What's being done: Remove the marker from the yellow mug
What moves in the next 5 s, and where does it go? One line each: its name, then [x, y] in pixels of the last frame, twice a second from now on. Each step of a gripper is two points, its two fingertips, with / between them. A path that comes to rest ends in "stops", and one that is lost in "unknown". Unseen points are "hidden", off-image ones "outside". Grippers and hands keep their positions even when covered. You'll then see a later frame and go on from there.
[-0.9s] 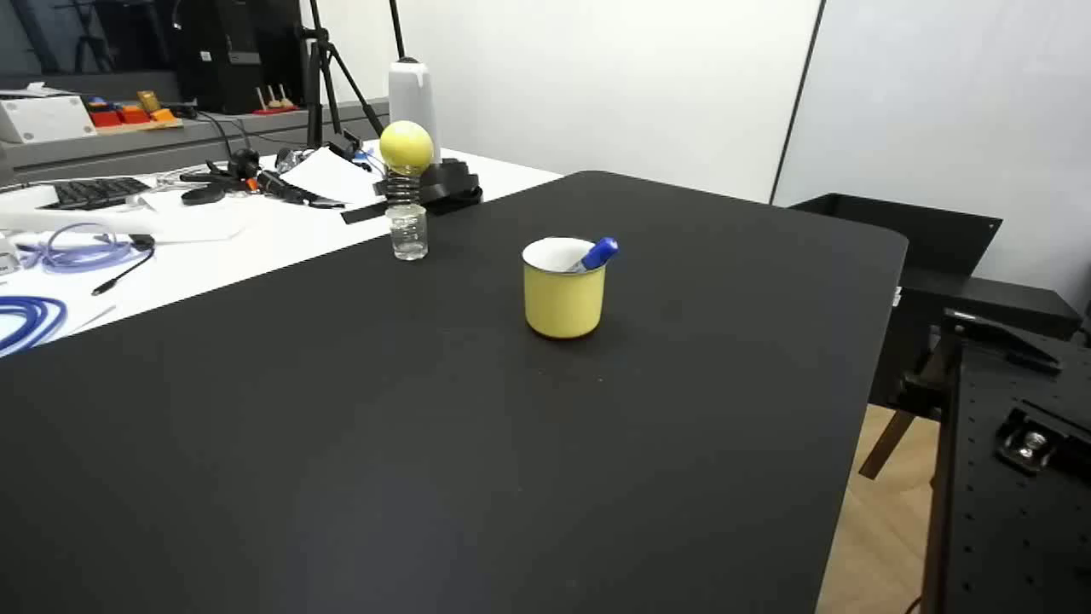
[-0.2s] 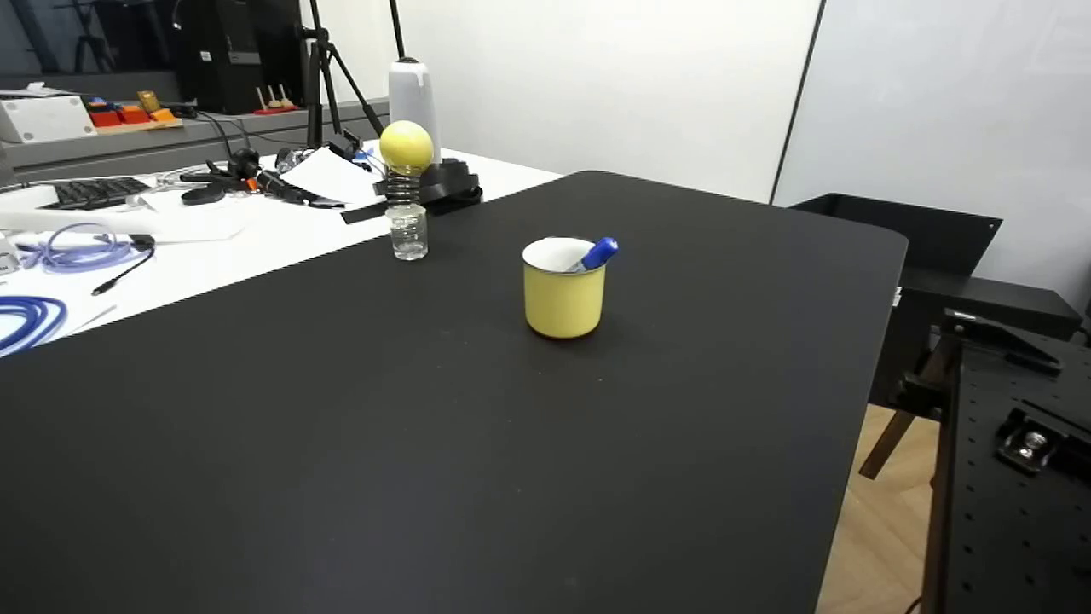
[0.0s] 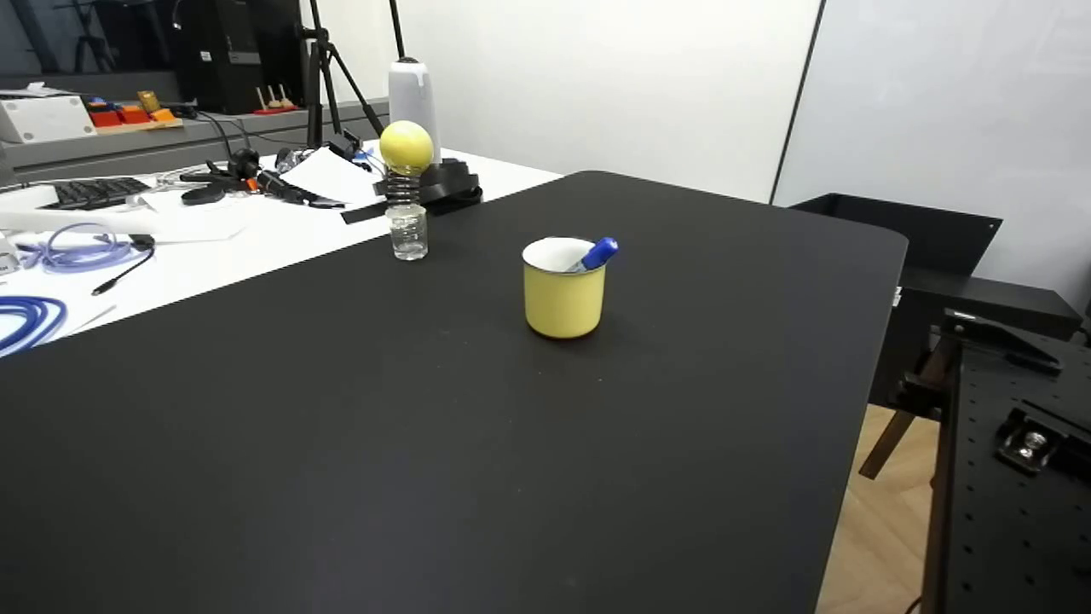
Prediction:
black robot gripper: outside outside outside [499, 20]/[573, 0] [503, 62]/[577, 31] [521, 118]/[587, 82] [566, 196]/[609, 169] [586, 215]/[623, 188] [597, 234]/[630, 207] [594, 252]/[624, 227] [593, 261]/[615, 242]

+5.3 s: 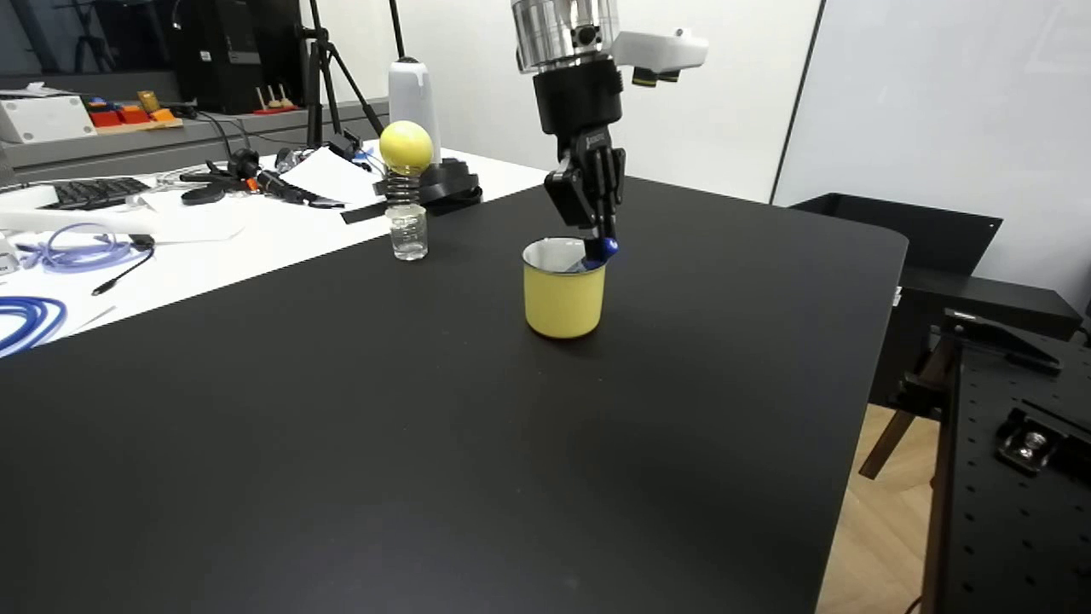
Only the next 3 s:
marker with blue cap: [575, 275] [582, 248] [588, 193] [594, 175] [615, 219] [637, 263] [649, 290]
black robot gripper: [597, 258]/[607, 247] [604, 229]/[615, 219] [609, 172]/[622, 162] [611, 154]/[626, 144] [622, 193]/[642, 183] [633, 231]/[658, 222] [639, 254]/[668, 246]

